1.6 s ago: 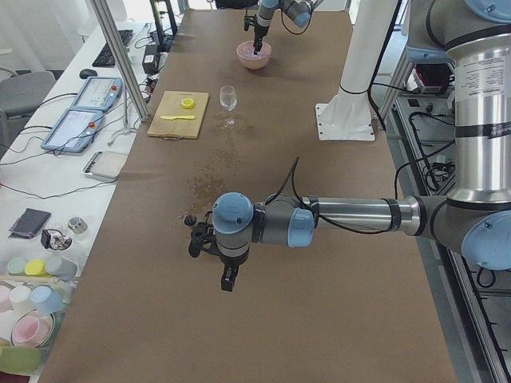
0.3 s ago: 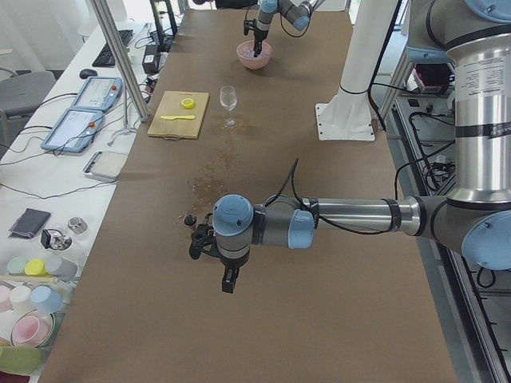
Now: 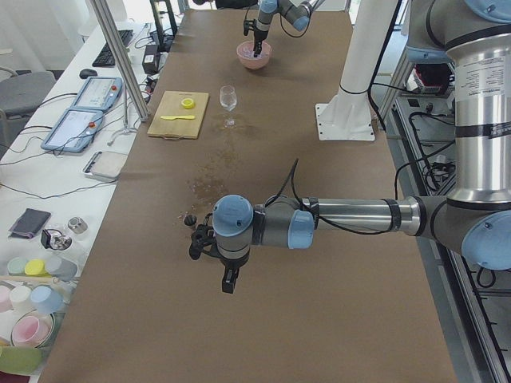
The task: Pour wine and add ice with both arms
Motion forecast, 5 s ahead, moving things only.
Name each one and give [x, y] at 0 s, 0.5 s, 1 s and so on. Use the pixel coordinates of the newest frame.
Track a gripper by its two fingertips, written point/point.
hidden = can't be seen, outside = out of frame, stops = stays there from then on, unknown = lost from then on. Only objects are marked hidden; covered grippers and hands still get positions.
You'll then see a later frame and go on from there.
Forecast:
clear ice cube: [255, 56] [253, 50] [250, 44] [245, 49] [238, 63] [232, 77] [229, 84] [229, 85] [228, 86] [228, 94] [228, 105]
robot's right gripper: [256, 58]/[255, 53] [254, 58]/[254, 54] [252, 48]/[251, 45] [241, 47]/[240, 45] [240, 65]/[239, 63] [232, 80]/[232, 78] [231, 84]/[231, 81] [230, 87]/[230, 84] [228, 87]/[228, 81] [223, 79]/[223, 69] [221, 50]/[217, 41]

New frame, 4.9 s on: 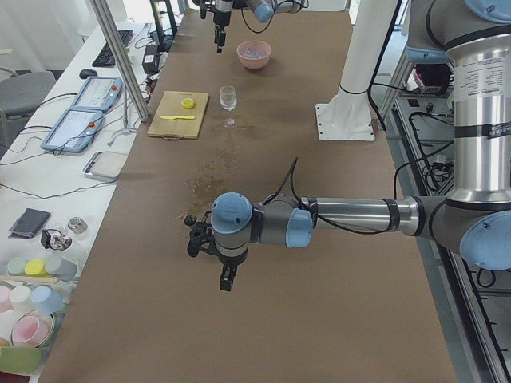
robot's left gripper: [229, 284]/[237, 255] [230, 284]/[238, 255] [230, 284]/[238, 255] [230, 285]/[238, 256] [229, 285]/[238, 256] [229, 285]/[238, 256] [229, 285]/[238, 256] [229, 284]/[238, 255] [230, 287]/[238, 258] [229, 294]/[237, 265] [226, 303]/[235, 273]
robot's right gripper: [220, 55]/[217, 46] [228, 32]/[222, 23] [244, 15]/[237, 6] [264, 15]/[260, 6] [264, 15]/[260, 9] [265, 12]/[263, 4] stops

